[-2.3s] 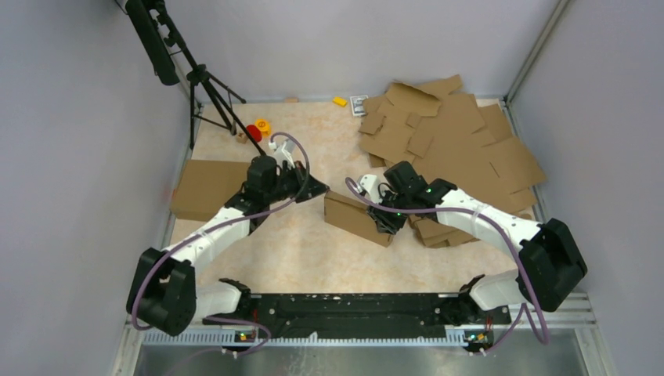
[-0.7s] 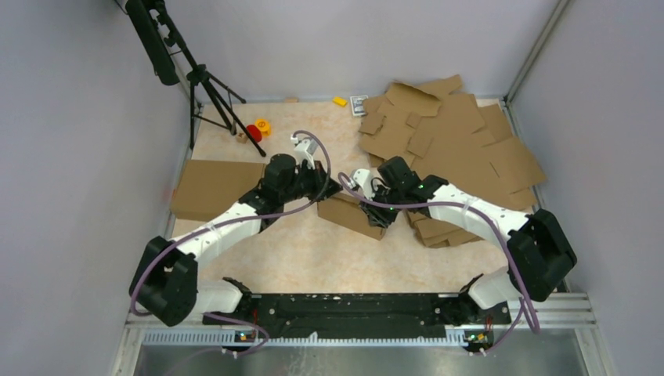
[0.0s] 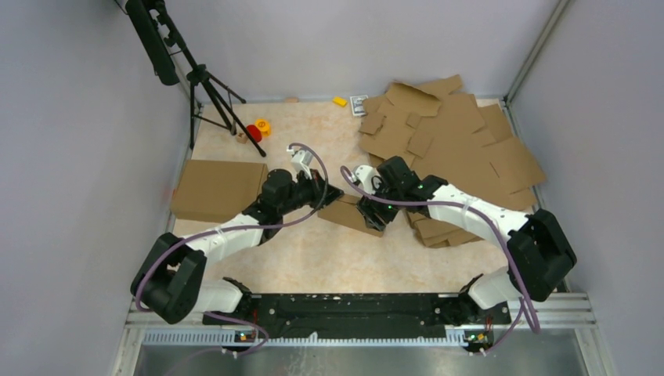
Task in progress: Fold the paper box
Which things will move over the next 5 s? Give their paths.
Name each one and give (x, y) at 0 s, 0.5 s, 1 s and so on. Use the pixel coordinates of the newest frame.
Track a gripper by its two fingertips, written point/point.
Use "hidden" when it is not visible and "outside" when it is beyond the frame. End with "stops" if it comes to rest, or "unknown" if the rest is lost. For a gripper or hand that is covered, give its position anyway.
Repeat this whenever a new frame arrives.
robot's right gripper: (367, 225)/(376, 211) (361, 215)/(378, 192) (375, 193)/(400, 180) (390, 204)/(403, 215) (384, 208)/(388, 215) (385, 210)/(387, 212) (386, 209)/(388, 211) (385, 209)/(390, 213) (387, 205)/(403, 213) (394, 202)/(394, 202) (381, 209)/(381, 209)

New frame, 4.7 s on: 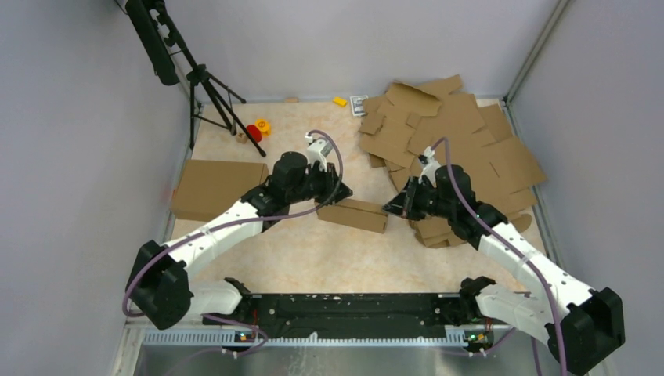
small brown cardboard box: (353, 215) (353, 215) (353, 215) (353, 215) (354, 215) (354, 208) (351, 192) (350, 190) (348, 190) (344, 200) (340, 214)
robot's left gripper: (351, 191)/(352, 192) (361, 202)/(361, 202) (375, 213)/(375, 213) (374, 201)/(374, 201) (375, 207)/(375, 207) (375, 206)/(375, 206) (369, 209)/(369, 209) (308, 194)/(327, 192) (304, 164)/(316, 163) (332, 164)/(332, 164) (319, 204)/(319, 204)
robot's right gripper: (383, 207)/(383, 207) (385, 207)/(385, 207) (384, 208)/(385, 208) (384, 207)/(384, 207) (385, 203)/(385, 203) (390, 220)/(390, 220) (390, 192)/(391, 192) (377, 196)/(400, 197) (372, 197)/(391, 200) (364, 219)/(376, 221) (345, 209)/(359, 210)

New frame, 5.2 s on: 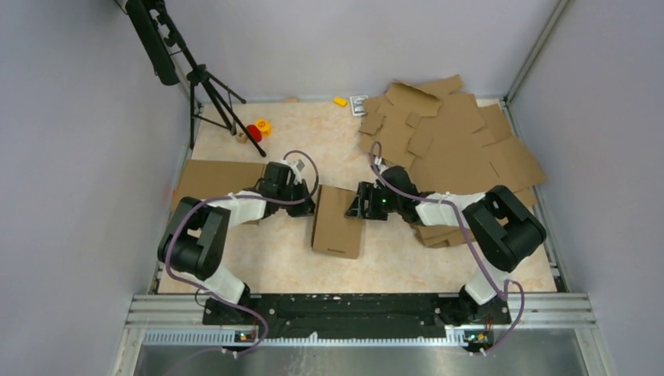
robot's left gripper: (319, 212)/(319, 212) (323, 203)/(325, 201) (338, 198)/(339, 197) (335, 203)/(343, 198) (335, 207)/(344, 203) (338, 206)/(344, 205) (339, 206)/(345, 205) (339, 205)/(345, 205) (340, 206)/(345, 205) (340, 206)/(346, 205) (346, 206)/(352, 207)
robot's right gripper: (345, 215)/(359, 216) (348, 221)/(362, 223) (352, 218)/(367, 220) (355, 214)/(366, 215) (353, 216)/(363, 217) (358, 200)/(374, 203) (357, 174)/(368, 181) (356, 178)/(359, 181) (357, 181)/(359, 183) (356, 180)/(363, 184) (356, 192)/(376, 202)

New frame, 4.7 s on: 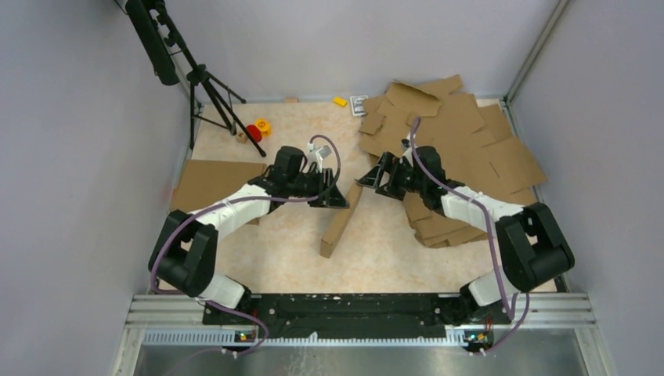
small brown cardboard box: (341, 219) (343, 227) (344, 235) (344, 237) (336, 233) (302, 209) (240, 183) (222, 193) (221, 191) stops
robot's left gripper: (342, 206)/(348, 206) (350, 209)/(356, 209) (342, 216)/(359, 219) (321, 219)/(342, 222) (323, 227)/(331, 227) (285, 199)/(293, 198) (206, 174)/(232, 164) (216, 185)/(241, 176) (264, 191)/(264, 191) (251, 199)/(251, 199) (266, 201)/(292, 195)
robot's right gripper: (358, 182)/(375, 190) (356, 189)/(374, 203) (371, 212)/(388, 227) (369, 231)/(383, 240) (354, 244)/(358, 246) (320, 217)/(322, 218) (247, 183)/(255, 184) (274, 192)/(290, 192) (346, 204)/(363, 200) (396, 214)/(415, 212) (408, 206)/(437, 207)

